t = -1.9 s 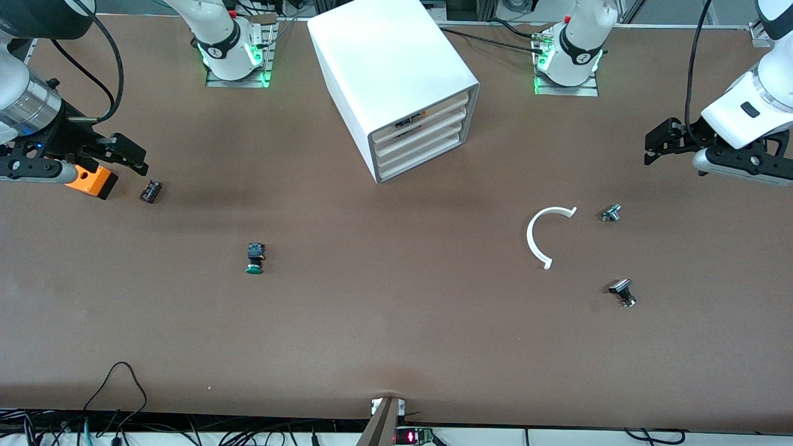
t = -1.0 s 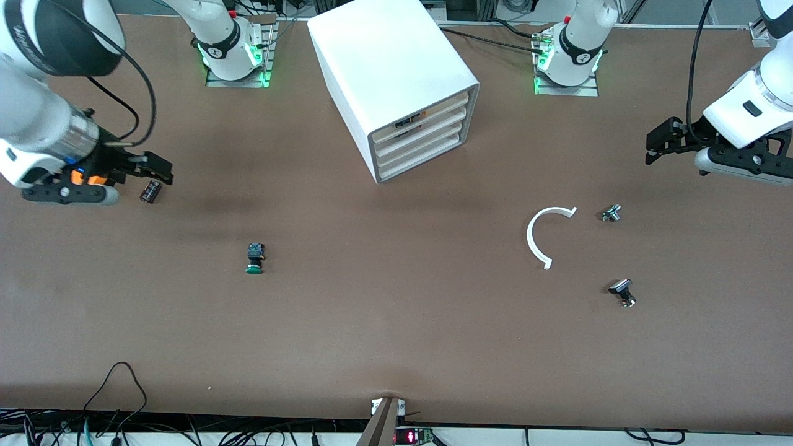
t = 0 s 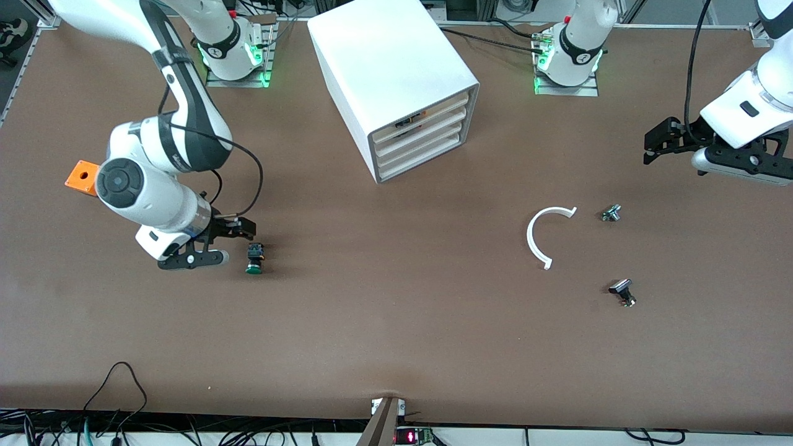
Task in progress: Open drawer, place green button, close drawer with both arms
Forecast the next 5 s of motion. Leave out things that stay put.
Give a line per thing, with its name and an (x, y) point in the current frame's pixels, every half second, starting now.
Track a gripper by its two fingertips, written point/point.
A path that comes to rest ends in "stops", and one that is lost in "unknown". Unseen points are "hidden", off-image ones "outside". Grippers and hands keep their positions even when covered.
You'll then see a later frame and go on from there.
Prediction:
green push button: (255, 258) (255, 258) (254, 260) (251, 264) (249, 268) (240, 269) (234, 266) (246, 250) (269, 233) (302, 224) (343, 225)
white drawer: (404, 115) (404, 115) (404, 115) (404, 115) (404, 115) (404, 115) (404, 115) (404, 115) (405, 117) (420, 140) (432, 160)
robot's left gripper: (645, 160)/(695, 171) (606, 147)/(653, 155) (522, 133)/(557, 148) (476, 143)/(499, 163) (460, 162)/(475, 181) (456, 158)/(466, 175) (441, 144)/(447, 160) (425, 135)/(429, 144) (428, 141)/(429, 144) (448, 168)/(449, 171) (460, 187)/(462, 190)
robot's right gripper: (213, 240)/(250, 237) (231, 252)/(264, 248) (239, 253)/(270, 249) (250, 252)/(265, 250) (247, 260)/(261, 259) (234, 261)/(249, 260) (233, 253)/(248, 254) (240, 232)/(256, 235) (273, 215)/(288, 222) (311, 205)/(325, 215) (356, 209)/(367, 222)

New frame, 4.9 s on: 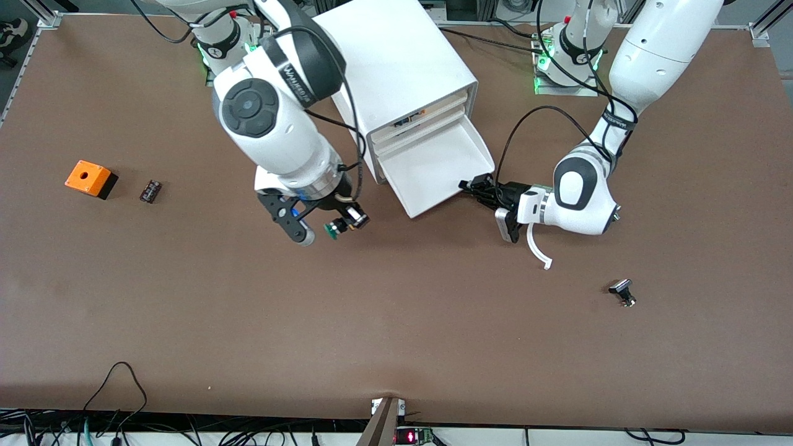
green push button: (337, 225) (378, 219) (413, 205) (437, 194) (439, 190) (441, 190) (444, 190) (445, 190) (445, 190) (441, 184) (429, 164)
white drawer: (431, 160) (434, 165) (435, 166) (435, 166) (435, 166) (435, 166) (435, 166) (435, 166) (435, 166) (431, 159) (418, 138)
robot's left gripper: (459, 184)/(460, 187) (470, 191)/(477, 204) (507, 195)/(526, 212) (548, 208)/(582, 222) (569, 221)/(608, 236) (552, 238)/(592, 237) (538, 245)/(576, 238) (515, 252)/(550, 243) (464, 233)/(494, 222) (438, 211)/(468, 200) (426, 185)/(456, 177)
robot's right gripper: (349, 210)/(361, 222) (392, 205)/(402, 218) (427, 193)/(436, 206) (447, 184)/(455, 197) (451, 180)/(457, 192) (449, 177)/(459, 195) (432, 187)/(448, 216) (367, 212)/(395, 237) (290, 214)/(329, 229) (205, 219)/(247, 232) (121, 212)/(163, 221)

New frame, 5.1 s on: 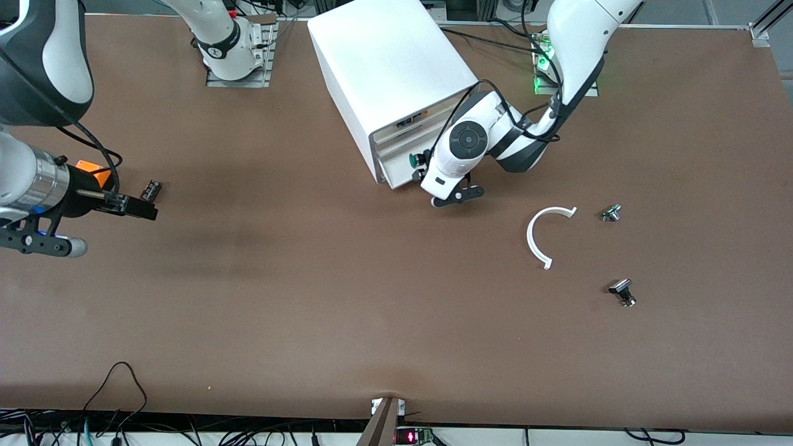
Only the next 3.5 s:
green push button: (425, 157) (417, 146) stops
white drawer: (414, 131) (406, 119) stops
robot's left gripper: (423, 180)/(453, 172) (414, 167)/(444, 158) (409, 160)/(439, 152) (409, 159)/(439, 151) (413, 173)/(444, 163) (473, 195)/(510, 188) (549, 198)/(594, 200) (659, 177)/(710, 187)
robot's right gripper: (111, 206)/(154, 215) (113, 181)/(157, 188) (113, 160)/(157, 166) stops

